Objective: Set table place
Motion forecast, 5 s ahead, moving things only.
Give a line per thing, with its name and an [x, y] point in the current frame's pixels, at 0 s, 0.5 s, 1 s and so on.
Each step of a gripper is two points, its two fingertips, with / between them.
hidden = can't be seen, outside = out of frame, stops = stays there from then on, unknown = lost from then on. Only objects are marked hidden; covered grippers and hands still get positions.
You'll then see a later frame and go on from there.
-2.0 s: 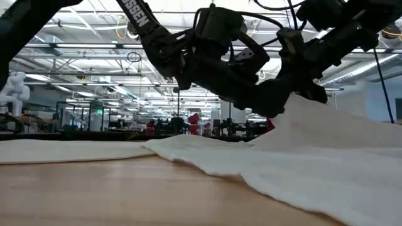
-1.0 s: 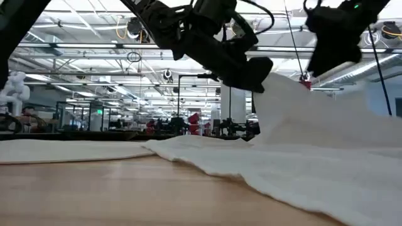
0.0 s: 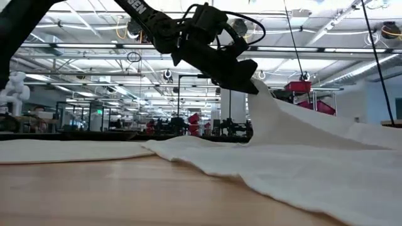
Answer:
white cloth napkin: [315, 151] [316, 152] [316, 152] [316, 152] [314, 151] [309, 147] [308, 144] [309, 142] [309, 140] [303, 147] [295, 157]
left gripper: [259, 92]/[256, 94] [258, 95]/[255, 98] [258, 95]/[255, 98] [258, 95]/[255, 98] [258, 92]/[255, 95] [257, 84]/[255, 87] [238, 91]/[235, 94] [214, 103]/[212, 105] [191, 114]/[188, 115] [182, 117]/[179, 118] [176, 117]/[174, 118]
right gripper: outside outside outside outside outside outside outside outside [373, 39]/[381, 46] [373, 46]/[380, 53] [374, 55]/[380, 62]

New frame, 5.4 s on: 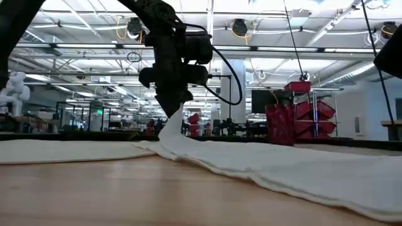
white cloth napkin: [288, 165] [286, 164] [284, 163] [271, 162] [258, 162] [245, 162] [245, 162] [252, 161] [267, 155] stops
left gripper: [172, 117]/[170, 118] [158, 112]/[155, 113] [144, 107]/[141, 107] [140, 104]/[136, 105] [135, 102]/[131, 102] [130, 100]/[126, 100] [158, 118]/[153, 118] [181, 105]/[177, 107] [187, 108]/[183, 110] [193, 108]/[189, 111] [197, 126]/[189, 131]
right gripper: [374, 62]/[379, 69] [383, 78]/[389, 85] [393, 94]/[398, 100] [319, 104]/[325, 110] [245, 113]/[251, 120] [171, 122]/[177, 129] outside outside [367, 129]/[371, 134] outside outside

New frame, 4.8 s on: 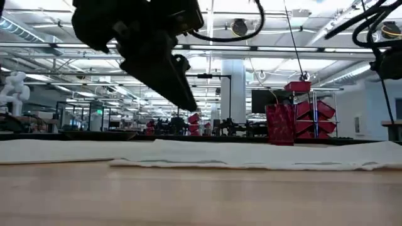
white cloth napkin: [267, 155] [267, 155] [267, 155] [268, 155] [285, 156] [286, 156] [288, 156] [290, 156] [290, 156] [262, 161] [214, 170]
left gripper: [197, 109]/[192, 112] [199, 151]/[185, 159] [191, 156]/[175, 164] [187, 159]/[168, 166] [233, 88]/[229, 94] [273, 89]/[267, 98] [313, 90]/[304, 103] [354, 92]/[342, 107] [265, 122]/[256, 128] [198, 140]/[188, 145] [145, 149]/[131, 161]

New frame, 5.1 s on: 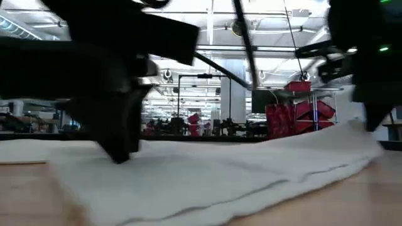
white cloth napkin: [204, 171] [180, 169] [156, 167] [141, 165] [141, 165] [146, 166] [153, 166] [155, 165] [155, 165] [155, 164] [158, 162]
left gripper: [135, 151]/[119, 164] [156, 118]/[145, 130] [178, 85]/[170, 96] [209, 80]/[203, 91] [239, 110]/[231, 120] [245, 116]/[237, 126] [245, 115]/[237, 125] [245, 112]/[237, 123] [250, 113]/[243, 124] [255, 118]/[251, 132] [258, 121]/[255, 136]
right gripper: [367, 129]/[371, 132] [348, 132]/[352, 135] [329, 134]/[334, 138] [314, 133]/[318, 136] [311, 131]/[316, 134] [321, 143]/[326, 145] [318, 144]/[322, 145] [304, 137]/[308, 138] [293, 131]/[297, 132] [283, 123]/[286, 125] [263, 106]/[268, 108]

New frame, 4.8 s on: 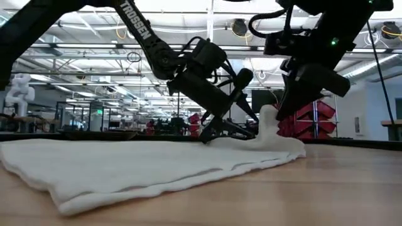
white cloth napkin: [156, 164] [160, 161] [162, 161] [168, 159] [176, 156] [181, 155] [187, 154] [192, 152] [188, 148] [181, 148] [175, 146]
left gripper: [259, 122]/[256, 136] [257, 122]/[253, 136] [253, 125]/[250, 133] [245, 125]/[243, 128] [247, 107]/[247, 112] [239, 109]/[239, 113] [232, 110]/[231, 114] [224, 109]/[223, 113] [204, 104]/[202, 108] [170, 102]/[167, 106] [149, 100]/[144, 103]
right gripper: [276, 119]/[280, 121] [251, 94]/[256, 97] [256, 97]/[261, 99] [267, 99]/[271, 101] [295, 108]/[298, 110] [290, 105]/[294, 107] [286, 101]/[290, 104] [281, 95]/[285, 98] [273, 95]/[279, 100] [248, 101]/[256, 108] [228, 99]/[236, 107]

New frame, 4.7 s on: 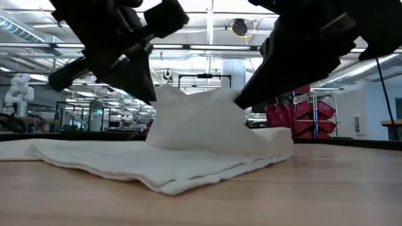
white cloth napkin: [177, 148] [173, 145] [170, 142] [166, 143] [159, 150] [150, 156] [152, 159] [154, 160] [151, 161] stops
left gripper: [156, 102]/[152, 105] [144, 99]/[138, 102] [130, 93]/[124, 99] [116, 94]/[108, 101] [103, 102]/[92, 106] [75, 110]/[63, 113] [84, 105]/[70, 109] [90, 114]/[75, 115] [33, 122]/[25, 126] [21, 131]/[13, 134] [33, 140]/[26, 142]
right gripper: [234, 102]/[242, 109] [224, 98]/[232, 106] [219, 84]/[229, 93] [213, 95]/[224, 105] [211, 114]/[221, 124] [206, 89]/[216, 99] [215, 105]/[223, 112] [197, 117]/[205, 125] [158, 146]/[169, 154] [141, 145]/[148, 155] [142, 146]/[151, 157]

